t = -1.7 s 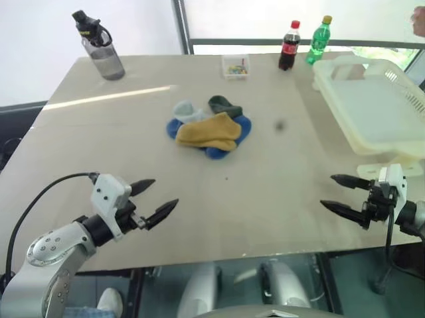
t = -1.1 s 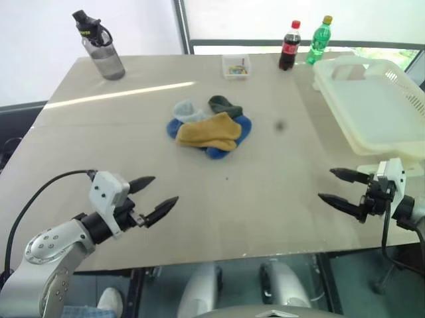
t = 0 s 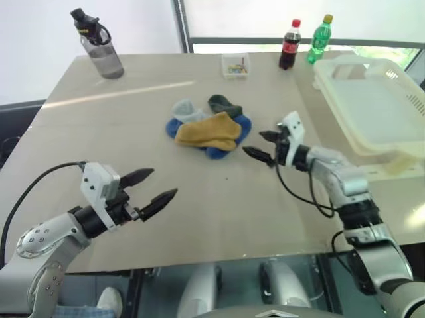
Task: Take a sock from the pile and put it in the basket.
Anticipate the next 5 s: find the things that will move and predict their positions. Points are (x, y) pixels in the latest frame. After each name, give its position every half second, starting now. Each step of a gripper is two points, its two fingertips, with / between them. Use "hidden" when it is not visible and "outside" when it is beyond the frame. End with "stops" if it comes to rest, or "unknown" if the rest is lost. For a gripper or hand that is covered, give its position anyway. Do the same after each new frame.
mustard yellow sock: (210, 129) (206, 129) (203, 130) (219, 143) (248, 174) (261, 182) (274, 190) (271, 190) stops
left gripper: (154, 170)/(177, 189) (149, 172)/(173, 191) (144, 174)/(169, 192) (147, 172)/(171, 192) (151, 170)/(175, 190) (152, 169)/(175, 189) (153, 168)/(176, 188) (164, 173)/(184, 195) (171, 182)/(186, 208) (165, 179)/(180, 205) (144, 160)/(166, 181)
right gripper: (259, 133)/(242, 148) (246, 131)/(235, 141) (234, 128)/(229, 133) (246, 146)/(244, 149) (277, 183)/(276, 185) (290, 187)/(289, 189) (303, 192)/(302, 193) (307, 195)/(300, 201) (298, 173)/(289, 181) (265, 144)/(256, 152) (231, 139)/(223, 144)

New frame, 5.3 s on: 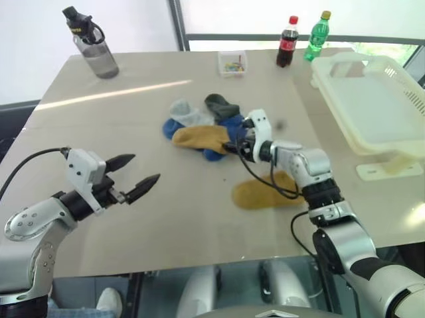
mustard yellow sock: (203, 138) (210, 136) (227, 135) (258, 154) (268, 148) (268, 147) (267, 147) (266, 156) (266, 164) (268, 178) (273, 185)
left gripper: (135, 155)/(160, 174) (142, 158)/(164, 178) (157, 164)/(175, 186) (178, 166)/(191, 192) (196, 168)/(211, 187) (232, 152)/(238, 161) (254, 141)/(255, 144) (248, 154)/(249, 156) (242, 167)/(243, 169) (239, 188)/(240, 190) (244, 192)/(246, 195)
right gripper: (229, 142)/(222, 146) (236, 139)/(233, 142) (254, 137)/(253, 139) (285, 157)/(284, 159) (295, 148)/(294, 150) (293, 148)/(292, 150) (292, 149)/(291, 151) (294, 156)/(293, 158) (295, 163)/(294, 165) (299, 172)/(297, 174) (302, 181)/(301, 183)

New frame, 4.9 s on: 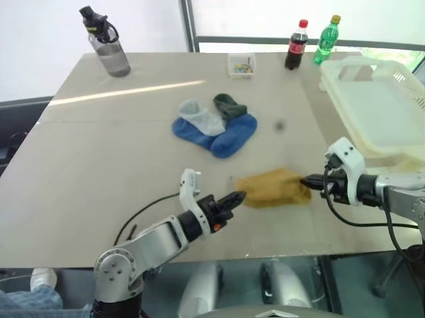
mustard yellow sock: (276, 190) (276, 190) (276, 190) (276, 190) (276, 190) (275, 191) (274, 191) (276, 191) (282, 191) (286, 191) (287, 190)
mustard yellow sock: (273, 185) (274, 187) (274, 188) (275, 189) (275, 189) (274, 189) (274, 189) (276, 189) (282, 189) (286, 189) (287, 188)
left gripper: (244, 191)/(246, 194) (244, 194)/(245, 197) (245, 195)/(246, 197) (246, 196)/(247, 198) (246, 195)/(247, 197) (244, 193)/(245, 196) (247, 188)/(248, 191) (256, 181)/(256, 184) (270, 175)/(270, 178) (273, 173)/(274, 176) (276, 168)/(276, 171)
right gripper: (301, 180)/(300, 182) (303, 185)/(302, 187) (300, 177)/(296, 183) (296, 169)/(289, 179) (286, 174)/(278, 184) (284, 179)/(277, 189) (282, 182)/(275, 192) (281, 182)/(274, 192) (280, 182)/(274, 193) (287, 181)/(282, 193) (309, 172)/(301, 181)

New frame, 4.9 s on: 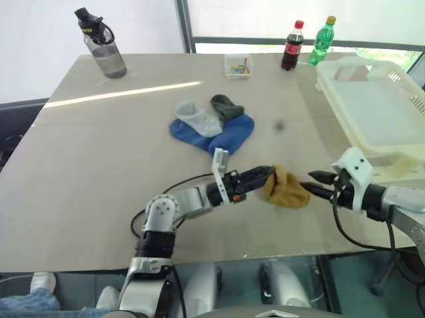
mustard yellow sock: (286, 189) (289, 190) (290, 191) (290, 190) (292, 190) (292, 189) (292, 189) (292, 187) (326, 134) (366, 114) (383, 114)
mustard yellow sock: (287, 187) (289, 189) (290, 189) (291, 189) (292, 188) (292, 187) (292, 187) (292, 185) (327, 133) (367, 112) (383, 113)
left gripper: (274, 168)/(274, 170) (284, 170)/(285, 173) (290, 169)/(290, 172) (290, 170)/(291, 172) (289, 168)/(290, 171) (271, 171)/(277, 181) (254, 174)/(259, 197) (253, 170)/(256, 194) (248, 134)/(262, 153) (246, 120)/(264, 138) (246, 120)/(262, 140)
right gripper: (308, 174)/(299, 184) (315, 164)/(305, 173) (303, 163)/(287, 177) (305, 166)/(285, 181) (305, 176)/(286, 186) (300, 183)/(288, 188) (294, 187)/(290, 189) (292, 185)/(290, 187) (329, 132)/(327, 134) (370, 107)/(368, 109) (394, 105)/(389, 108)

